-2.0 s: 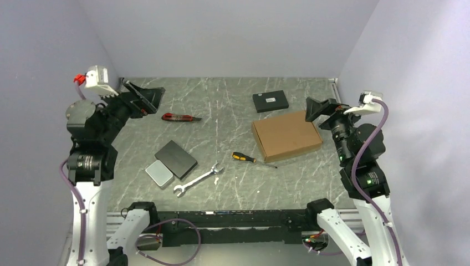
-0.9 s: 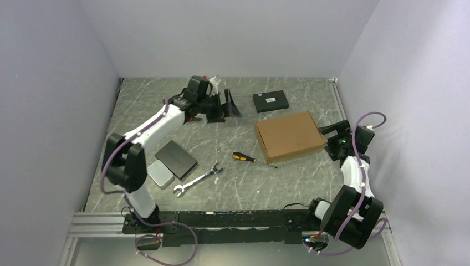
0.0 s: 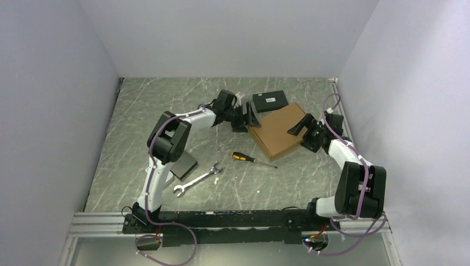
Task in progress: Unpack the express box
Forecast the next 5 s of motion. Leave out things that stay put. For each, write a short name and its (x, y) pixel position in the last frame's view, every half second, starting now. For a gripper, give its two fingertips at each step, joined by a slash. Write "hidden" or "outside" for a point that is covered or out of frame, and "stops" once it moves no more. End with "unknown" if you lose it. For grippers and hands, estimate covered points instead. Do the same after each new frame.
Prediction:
brown cardboard box: (280, 132) (283, 129) (282, 129) (282, 130) (281, 130) (280, 127) (280, 123) (280, 121) (277, 120) stops
robot's left gripper: (249, 131)/(261, 126) (246, 141)/(259, 136) (252, 110)/(267, 110) (252, 128)/(261, 125) (252, 126)/(257, 123) (250, 124)/(253, 121) (254, 132)/(258, 129) (252, 140)/(260, 136) (241, 127)/(256, 125) (248, 124)/(265, 129) (264, 125)/(284, 132)
robot's right gripper: (289, 131)/(301, 143) (303, 130)/(313, 144) (296, 132)/(304, 146) (294, 134)/(302, 147) (293, 133)/(300, 147) (287, 129)/(291, 142) (288, 112)/(295, 126) (281, 117)/(292, 129) (277, 118)/(290, 128) (290, 111)/(307, 119) (305, 109)/(324, 118)

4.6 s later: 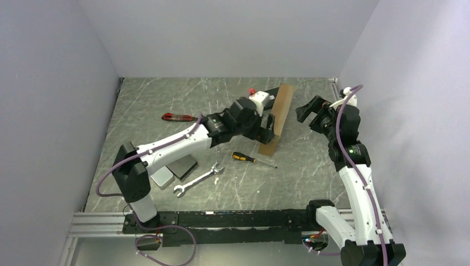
robot's left gripper: (254, 128)/(273, 135) (262, 128)/(281, 135) (254, 132)/(268, 143) (253, 129)/(269, 143) (191, 111)/(215, 116) (143, 141)/(159, 125) (166, 139)/(168, 122) (173, 123)/(171, 109) (175, 127)/(173, 114) (173, 126)/(173, 120) (163, 119)/(164, 112)
robot's right gripper: (298, 109)/(316, 118) (308, 110)/(327, 121) (310, 111)/(330, 122) (305, 113)/(326, 122) (300, 113)/(320, 121) (298, 112)/(317, 120) stops

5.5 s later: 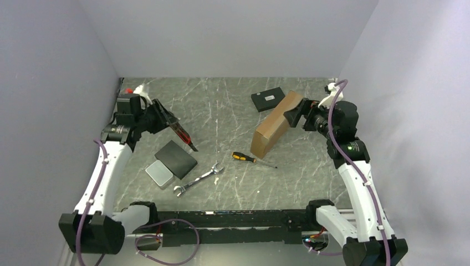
red utility knife: (182, 134) (210, 148) (209, 152) (208, 153) (212, 153) (217, 149) (234, 133) stops
robot's left gripper: (171, 123)/(177, 120) (209, 136)/(214, 142) (210, 141)/(216, 148) (209, 142)/(215, 149) (210, 144)/(216, 151) (207, 138)/(221, 156) (212, 139)/(225, 156) (213, 140)/(225, 155) (217, 146)/(221, 151) stops
robot's right gripper: (285, 113)/(304, 114) (238, 124)/(253, 122) (218, 125)/(232, 126) (215, 130)/(227, 129) (208, 145)/(217, 144) (218, 144)/(220, 144) (240, 126)/(242, 126) (232, 133)/(234, 132) (222, 127)/(233, 127) (215, 131)/(226, 133) (219, 129)/(221, 129)

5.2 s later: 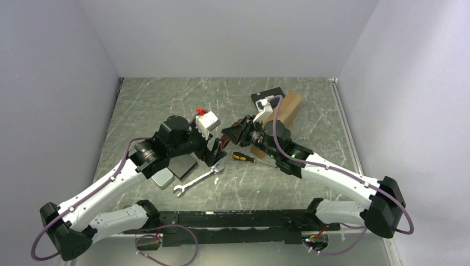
red utility knife: (232, 134) (290, 124) hidden (267, 134) (278, 133) (289, 132) (286, 129) (271, 121) (259, 114) (256, 114) (255, 113)
robot's left gripper: (213, 137)/(226, 153) (219, 124)/(234, 133) (243, 114)/(257, 112) (251, 121)/(262, 118) (240, 120)/(250, 116) (234, 123)/(243, 141) (244, 130)/(254, 145) (248, 128)/(258, 140) stops
robot's right gripper: (224, 130)/(226, 129) (290, 111)/(294, 112) (304, 122)/(308, 123) (273, 124)/(277, 125) (265, 126)/(269, 126) (292, 121)/(296, 122) (293, 121)/(297, 121) (267, 110)/(271, 109) (254, 104)/(258, 102) (250, 104)/(254, 102) (249, 104)/(253, 102)

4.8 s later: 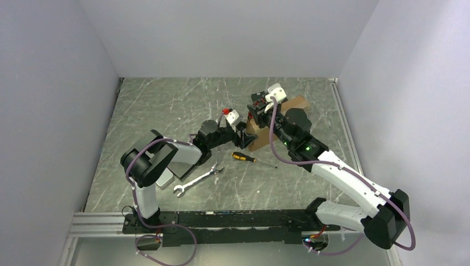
red utility knife: (255, 113) (255, 114) (255, 117) (257, 120) (259, 122) (261, 123) (262, 124) (263, 126) (265, 128) (266, 130) (271, 123)
robot's right gripper: (249, 104)/(253, 102) (249, 104)/(253, 102) (250, 108)/(253, 105) (251, 114)/(255, 112) (256, 119)/(260, 117) (257, 119)/(261, 117) (259, 121)/(263, 119) (260, 122)/(264, 120) (260, 123)/(264, 121) (261, 124)/(265, 122) (266, 115)/(270, 114)

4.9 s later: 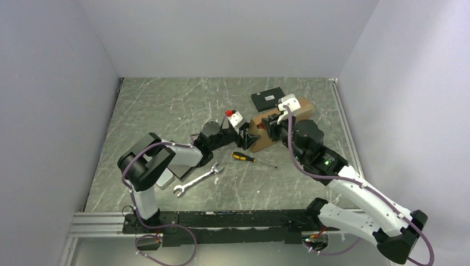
brown cardboard box: (281, 125) (280, 125) (280, 125) (279, 126) (278, 126) (278, 126) (278, 126) (277, 127) (276, 128) (253, 141) (242, 145)
red utility knife: (269, 124) (291, 115) (309, 122) (326, 128) (338, 132) (336, 134) (337, 134) (339, 134) (341, 134) (325, 130) (293, 127)
yellow and black screwdriver: (253, 160) (253, 160) (253, 160) (253, 160) (253, 160) (253, 160) (253, 160) (253, 160) (253, 160) (251, 170) (252, 175)
silver wrench: (198, 180) (198, 180) (198, 180) (198, 180) (198, 180) (198, 180) (198, 180) (198, 180) (198, 180) (198, 180) (189, 184)
robot's left gripper: (253, 126)/(260, 136) (250, 127)/(259, 140) (253, 124)/(265, 138) (255, 106)/(270, 116) (271, 107)/(287, 117) (284, 109)/(298, 122) (282, 106)/(296, 120) (280, 104)/(293, 120) (283, 108)/(290, 119) (258, 124)/(262, 137) (246, 130)/(249, 143)
robot's right gripper: (265, 117)/(269, 115) (290, 107)/(295, 106) (310, 113)/(314, 114) (340, 123)/(344, 124) (349, 128)/(352, 129) (346, 130)/(350, 130) (347, 131)/(352, 131) (353, 132)/(357, 133) (352, 131)/(356, 132) (333, 125)/(337, 126) (292, 118)/(296, 118)

